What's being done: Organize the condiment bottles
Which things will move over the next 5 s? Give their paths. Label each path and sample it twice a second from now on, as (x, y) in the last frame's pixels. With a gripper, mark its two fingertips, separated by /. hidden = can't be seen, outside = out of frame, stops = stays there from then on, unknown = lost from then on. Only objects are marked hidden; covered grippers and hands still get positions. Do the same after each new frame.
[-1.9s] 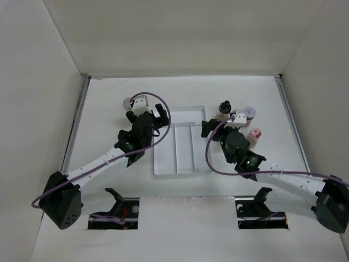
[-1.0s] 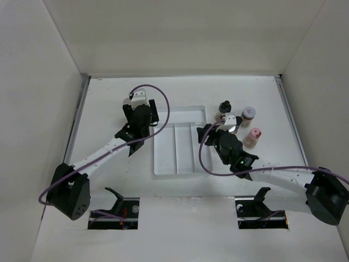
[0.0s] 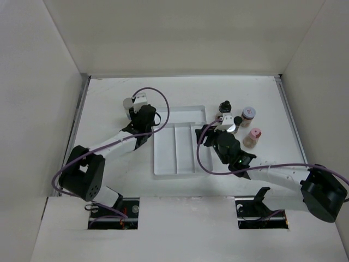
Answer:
black-topped brown spice bottle: (224, 111) (224, 111) (224, 111) (224, 111) (224, 111) (224, 111) (224, 111) (213, 102) (182, 105) (178, 110) (180, 112)
robot's left gripper: (140, 118)/(147, 117) (154, 107)/(162, 106) (161, 112)/(168, 112) (157, 112)/(175, 112) (149, 110)/(169, 107) (150, 123)/(169, 122) (150, 122)/(168, 121) (149, 123)/(167, 121) (140, 123)/(158, 119) stops
robot's right gripper: (196, 129)/(208, 128) (199, 126)/(211, 126) (199, 125)/(213, 125) (203, 121)/(218, 121) (227, 100)/(237, 103) (219, 98)/(236, 101) (218, 107)/(232, 109) (212, 99)/(225, 99) (173, 101)/(186, 98) (174, 108)/(186, 106) (173, 110)/(189, 108)

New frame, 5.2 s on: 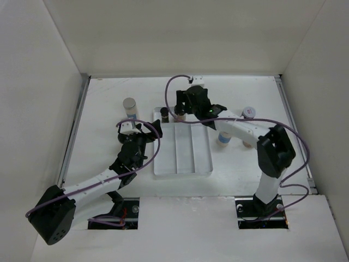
small black-capped brown spice jar: hidden (237, 125) (237, 125) (237, 126) (238, 127) (239, 127) (238, 128) (238, 128) (239, 127) (238, 117) (216, 104)
robot's right gripper: (179, 105)/(196, 103) (234, 105)/(243, 107) (233, 114)/(246, 119) (233, 114)/(243, 118) (235, 112)/(240, 114) (237, 112)/(248, 117) (237, 115)/(248, 120) (235, 118)/(245, 123) (237, 119)/(244, 123) (239, 110)/(246, 114) (209, 87)/(217, 90)

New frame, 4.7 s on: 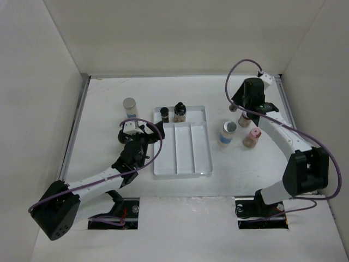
small black-capped brown spice jar: (235, 104) (197, 104) (194, 109) (193, 112) (193, 112) (193, 112) hidden hidden hidden (193, 112) (193, 112)
silver-lidded blue-label bottle: (227, 134) (227, 134) (227, 134) (227, 134) (227, 134) (225, 134) (199, 126) (183, 126) stops
robot's left gripper: (143, 124)/(161, 121) (143, 125)/(161, 121) (144, 125)/(162, 122) (144, 124)/(161, 121) (144, 124)/(161, 121) (144, 124)/(161, 121) (143, 124)/(161, 121) (140, 122)/(157, 119) (136, 123)/(154, 119) (118, 126)/(136, 118) (115, 136)/(131, 130)
robot's right gripper: (235, 95)/(242, 99) (196, 95)/(204, 97) (192, 102)/(200, 103) (193, 103)/(206, 105) (219, 112)/(238, 115) (221, 123)/(234, 124) (193, 113)/(206, 112) (175, 118)/(187, 116) (171, 115)/(189, 112) (194, 129)/(198, 128) (188, 136)/(201, 133)

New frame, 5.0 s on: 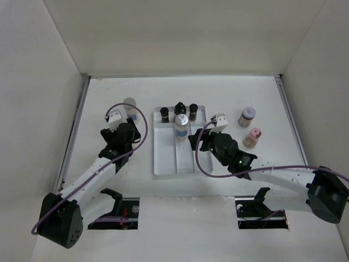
silver-lidded blue-label bottle: (131, 111) (131, 111) (131, 111) (131, 111) (131, 111) (131, 111) (131, 111) hidden hidden (141, 126) (159, 140)
robot's left gripper: (115, 136)/(131, 129) (119, 137)/(130, 132) (155, 133)/(167, 134) (180, 131)/(191, 134) (181, 132)/(192, 135) (179, 128)/(193, 132) (150, 116)/(170, 115) (122, 110)/(141, 103) (126, 106)/(137, 102) (136, 121)/(148, 119) (166, 141)/(178, 146)
robot's right gripper: (189, 136)/(201, 133) (190, 134)/(203, 132) (201, 130)/(215, 130) (205, 128)/(218, 130) (207, 127)/(220, 129) stops

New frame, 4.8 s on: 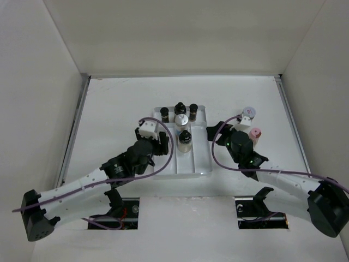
silver-lidded blue-label bottle: (159, 140) hidden hidden (187, 155) stops
white-lidded short jar: (247, 117) (247, 117) (247, 117) hidden hidden (247, 117) (236, 116) (214, 118) (200, 128) stops
robot's left gripper: (155, 134)/(167, 137) (181, 143)/(192, 148) (181, 146)/(194, 154) (158, 122)/(179, 127) (129, 127)/(148, 122) (131, 128)/(149, 123) (131, 128)/(149, 122) (128, 128)/(146, 122) (128, 129)/(146, 122) (128, 128)/(146, 122) (132, 130)/(150, 124)
robot's right gripper: (208, 127)/(221, 130) (210, 125)/(223, 128) (212, 125)/(226, 128) (228, 106)/(233, 109) (245, 103)/(261, 110) (242, 111)/(254, 117) (237, 111)/(250, 115) (200, 118)/(212, 118) (194, 124)/(206, 123) (210, 108)/(227, 111) (247, 124)/(263, 133)

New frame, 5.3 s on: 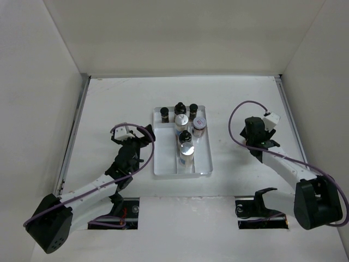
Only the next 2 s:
pink-capped spice bottle: hidden (242, 138) hidden (202, 145) (202, 145)
robot's left gripper: (132, 130)/(150, 124) (131, 130)/(149, 124) (128, 129)/(144, 121) (126, 135)/(142, 125) (130, 133)/(147, 124)
robot's right gripper: (248, 130)/(260, 137) (238, 128)/(248, 133) (201, 136)/(211, 136) (193, 142)/(211, 140) (215, 120)/(233, 124)

